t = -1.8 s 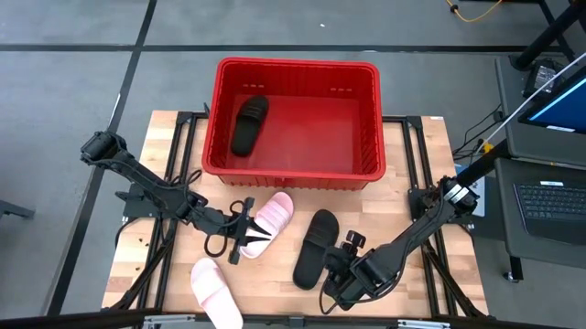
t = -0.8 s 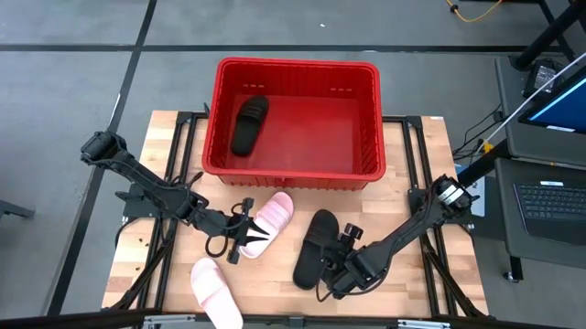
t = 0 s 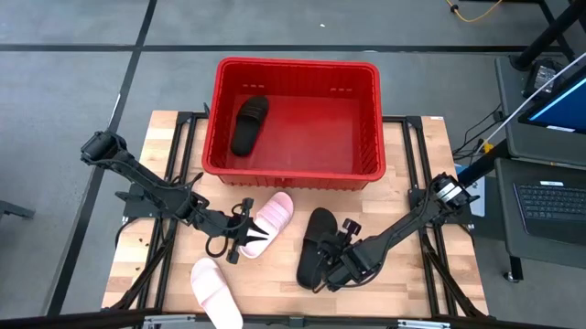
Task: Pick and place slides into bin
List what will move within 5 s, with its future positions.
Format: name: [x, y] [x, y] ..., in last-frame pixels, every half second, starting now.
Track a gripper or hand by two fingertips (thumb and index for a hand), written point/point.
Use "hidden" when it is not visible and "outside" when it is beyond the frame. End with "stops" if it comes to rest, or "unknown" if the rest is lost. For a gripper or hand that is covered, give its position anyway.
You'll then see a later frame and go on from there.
black slide sandal: [317, 249] [316, 250] [313, 260] [312, 259] [308, 253] [305, 250] [304, 248] [303, 245] [301, 241] [297, 240] [291, 244]
robot's left gripper: [269, 236]/[269, 239] [268, 240]/[267, 243] [271, 240]/[270, 244] [280, 242]/[279, 248] [295, 248]/[295, 257] [302, 236]/[302, 246] [305, 230]/[305, 239] [302, 224]/[302, 233] [300, 219]/[300, 223] [298, 220]/[298, 221] [292, 227]/[292, 228]
robot's right gripper: [326, 245]/[330, 239] [326, 244]/[327, 243] [323, 246]/[323, 245] [322, 241]/[322, 240] [317, 235]/[317, 235] [314, 233]/[314, 232] [312, 230]/[312, 229] [311, 229]/[312, 229] [311, 230]/[311, 229] [309, 231]/[310, 229] [309, 243]/[312, 232]

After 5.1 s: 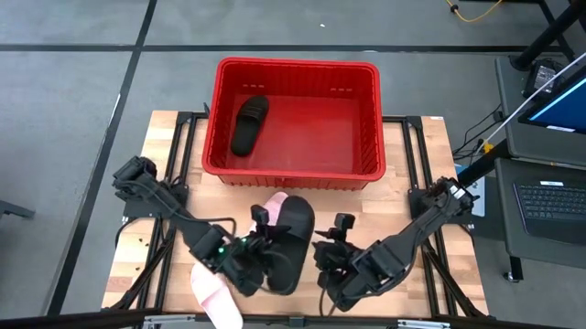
black slide sandal: [289, 245] [288, 228] [294, 197] [300, 163] [300, 140] [295, 127] [291, 122] [290, 121] [288, 121] stops
human hand: outside outside outside outside outside outside outside outside [244, 313]/[238, 307] [245, 304]/[238, 298] [248, 296]/[240, 290]
robot's left gripper: [292, 228]/[292, 229] [283, 210]/[283, 210] [296, 178]/[296, 179] [299, 140]/[299, 140] [296, 119]/[296, 119] [293, 106]/[293, 106] [287, 101]/[287, 101] stops
robot's right gripper: [314, 243]/[317, 232] [334, 246]/[334, 246] [340, 247]/[340, 247] [351, 239]/[351, 239] [359, 236]/[360, 236] [363, 229]/[363, 228] [368, 218]/[368, 218] [380, 186]/[380, 185] [373, 176]/[373, 176] [371, 168]/[371, 168] [367, 168]/[367, 168]

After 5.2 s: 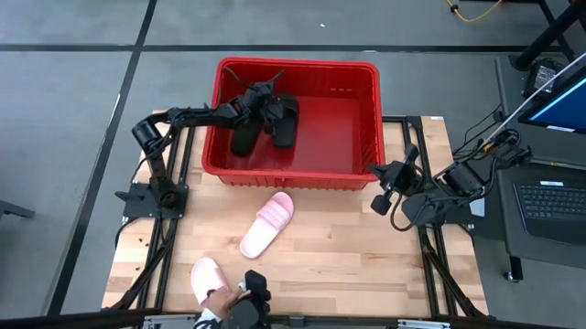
human hand: [249, 293]/[241, 288] [246, 290]/[238, 285] [242, 288]/[236, 281] [241, 288]/[234, 281] [240, 288]/[233, 282] [236, 292]/[230, 285] [225, 305]/[219, 300] outside outside outside outside
robot's left gripper: [285, 104]/[285, 104] [283, 104]/[283, 105] [280, 105]/[280, 106] [280, 105]/[280, 107] [278, 103]/[279, 108] [277, 103]/[278, 109] [274, 105]/[276, 112] [264, 107]/[265, 115] [250, 145]/[250, 146] [245, 170]/[245, 170] [242, 220]/[242, 220]
robot's right gripper: [367, 166]/[367, 166] [367, 166]/[367, 166] [367, 166]/[367, 166] [366, 166]/[366, 166] [366, 166]/[366, 166] [366, 166]/[366, 166] [366, 166]/[366, 166] [362, 170]/[362, 170] [362, 176]/[362, 176] [360, 176]/[360, 176] [366, 172]/[366, 172]

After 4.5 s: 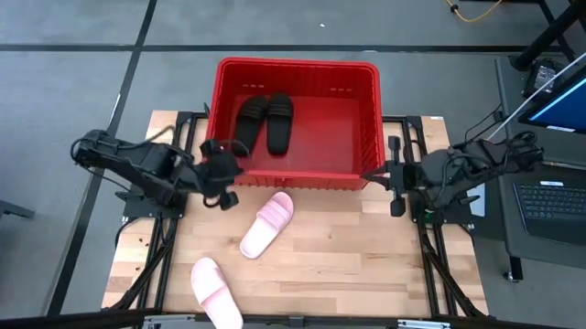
robot's left gripper: [245, 170]/[245, 170] [242, 220]/[242, 220] [233, 275]/[233, 275] [247, 319]/[247, 319] outside [226, 327]/[226, 327] [229, 317]/[231, 319] [219, 302]/[227, 309] [218, 304]/[224, 312] [208, 311]/[216, 317] [208, 313]/[214, 317]
robot's right gripper: [360, 176]/[360, 176] [366, 172]/[366, 172] [370, 181]/[370, 180] stops

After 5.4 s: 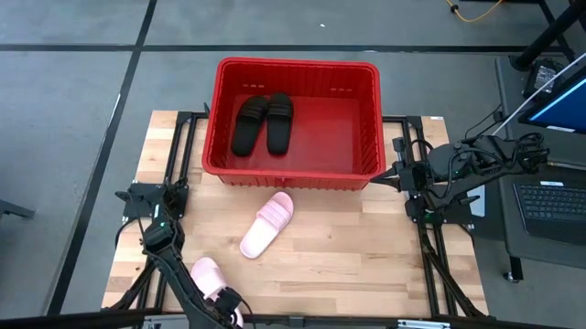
robot's left gripper: [211, 311]/[216, 316] [214, 307]/[222, 313] [214, 306]/[223, 315] [214, 305]/[223, 315] [212, 307]/[222, 316] [213, 307]/[222, 317] [202, 289]/[211, 297] [204, 291]/[213, 301] [202, 292]/[210, 301] [199, 296]/[207, 306] [202, 296]/[207, 301]

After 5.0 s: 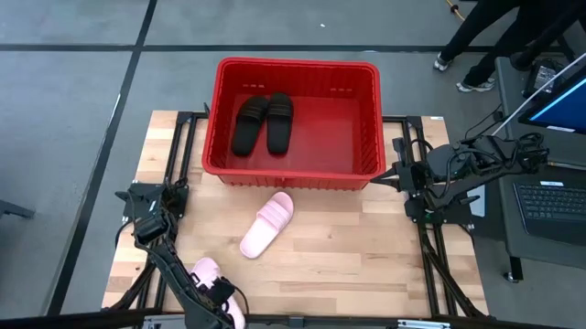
pink slide sandal: [217, 294] [221, 291] [237, 297] [259, 293] [290, 288] [302, 256] [312, 218] [315, 186] [311, 155] [309, 148] [309, 149]
pink slide sandal: [267, 225] [267, 225] [267, 225] [285, 223] [292, 223] stops
robot's left gripper: [202, 296]/[207, 301] [204, 292]/[204, 292] [216, 298]/[216, 298] [255, 270]/[255, 270] [275, 276]/[275, 276] [288, 242]/[289, 242] [303, 202]/[303, 202] [307, 170]/[307, 170] [302, 135]/[302, 135] stops
robot's right gripper: [371, 182]/[371, 182] [371, 182]/[371, 182] [371, 182]/[371, 182] [371, 182]/[371, 182] [371, 182]/[371, 182] [371, 182]/[371, 182] [368, 181]/[368, 179] [365, 165]/[365, 163] [342, 164]/[342, 159] [319, 159]/[323, 144] [313, 150]/[317, 137]

